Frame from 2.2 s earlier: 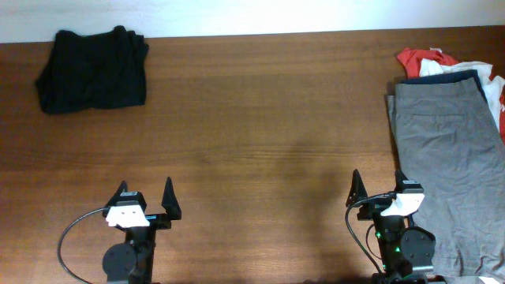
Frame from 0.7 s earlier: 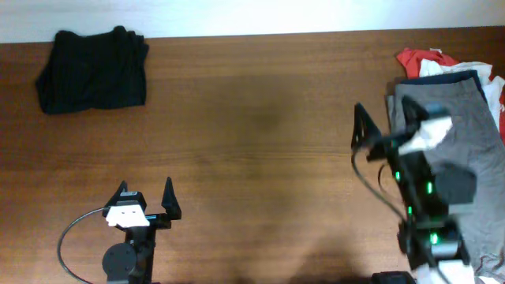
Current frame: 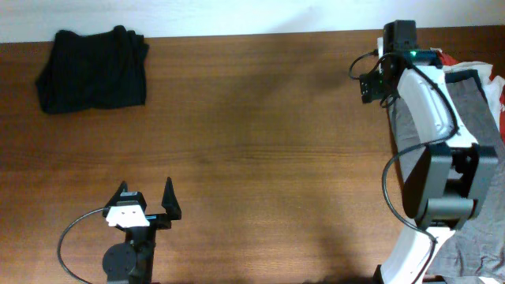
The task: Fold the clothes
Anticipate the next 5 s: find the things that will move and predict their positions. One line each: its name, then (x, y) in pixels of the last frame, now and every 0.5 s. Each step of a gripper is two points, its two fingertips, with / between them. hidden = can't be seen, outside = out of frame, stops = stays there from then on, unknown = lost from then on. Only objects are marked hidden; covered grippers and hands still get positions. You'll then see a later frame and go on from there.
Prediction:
grey shorts: (453, 177) (453, 177) (453, 177) (459, 172) (434, 158) (265, 160) (243, 177) (243, 177) (243, 177) (244, 172) (245, 168)
robot's left gripper: (122, 182)/(165, 178) (122, 182)/(165, 178) (122, 182)/(165, 178) (122, 182)/(165, 178) (122, 182)/(165, 178) (122, 182)/(165, 178) (122, 182)/(165, 178) (122, 182)/(165, 178) (121, 181)/(164, 176) (106, 169)/(153, 162) (98, 194)/(130, 171)
robot's right gripper: (371, 89)/(410, 83) (382, 114)/(414, 107) (387, 115)/(410, 110) (414, 95)/(414, 95) (380, 55)/(380, 55) (168, 140)/(196, 111) (335, 107)/(373, 112) (325, 136)/(340, 142) (332, 114)/(333, 114) (345, 104)/(378, 117) (345, 109)/(379, 121)

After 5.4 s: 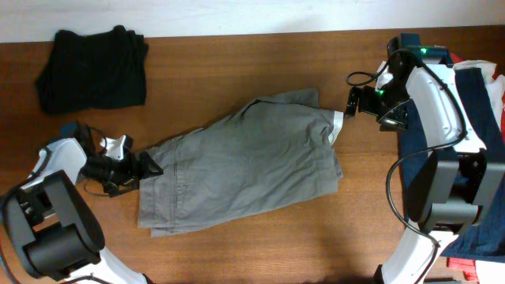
grey shorts: (246, 164) (224, 162) (228, 157) (256, 151) (269, 148) (278, 145) (296, 139) (297, 139) (294, 138) (251, 112) (171, 71)
robot's left gripper: (133, 187)/(158, 172) (158, 187)/(158, 186) (156, 124)/(156, 124) (248, 107)/(250, 108) (244, 100)/(264, 103) (233, 112)/(248, 112) (231, 110)/(251, 111) (230, 110)/(252, 111) (248, 128)/(271, 126) (213, 96)/(213, 96) (136, 42)/(136, 42)
robot's right gripper: (345, 115)/(379, 126) (345, 115)/(379, 127) (298, 134)/(333, 137) (285, 154)/(319, 158) (345, 120)/(377, 135) (299, 128)/(316, 131) (342, 120)/(358, 125) (350, 177)/(353, 178) (360, 130)/(395, 143) stops

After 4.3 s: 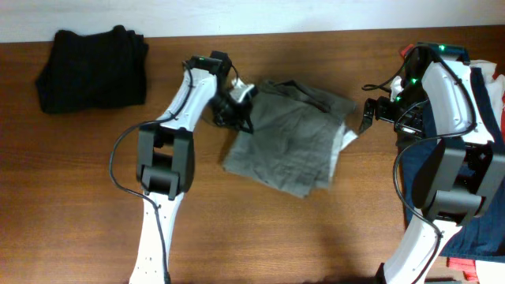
grey shorts: (290, 136) (193, 75) (138, 64) (93, 57) (93, 64) (109, 75) (119, 80) (117, 81) stops
folded black garment: (94, 71) (94, 71) (94, 71) (94, 71) (94, 73) (108, 81) (117, 88) stops
robot's left gripper: (255, 130)/(255, 130) (160, 62)/(160, 62) (105, 33)/(105, 33) (42, 36)/(43, 36) (95, 59)/(104, 57) (151, 110)/(154, 109) (74, 54)/(86, 49) (37, 62)/(49, 57) (62, 115)/(64, 114) (115, 97)/(122, 94) (105, 75)/(142, 63)

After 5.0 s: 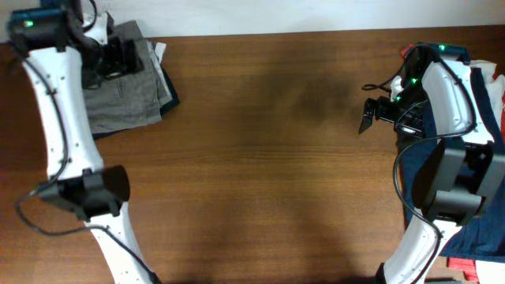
robot's left gripper: (105, 75)/(142, 63) (39, 155)/(102, 139) (37, 156)/(101, 140) (37, 156)/(101, 141) (37, 157)/(101, 141) (37, 157)/(101, 141) (37, 157)/(101, 141) (75, 141)/(130, 133) (105, 161)/(154, 160) (131, 177)/(175, 179) (133, 178)/(176, 180)
robot's right gripper: (360, 130)/(395, 142) (354, 115)/(387, 129) (379, 179)/(429, 173) (398, 248)/(459, 230) (347, 174)/(394, 158) (339, 179)/(380, 166) stops

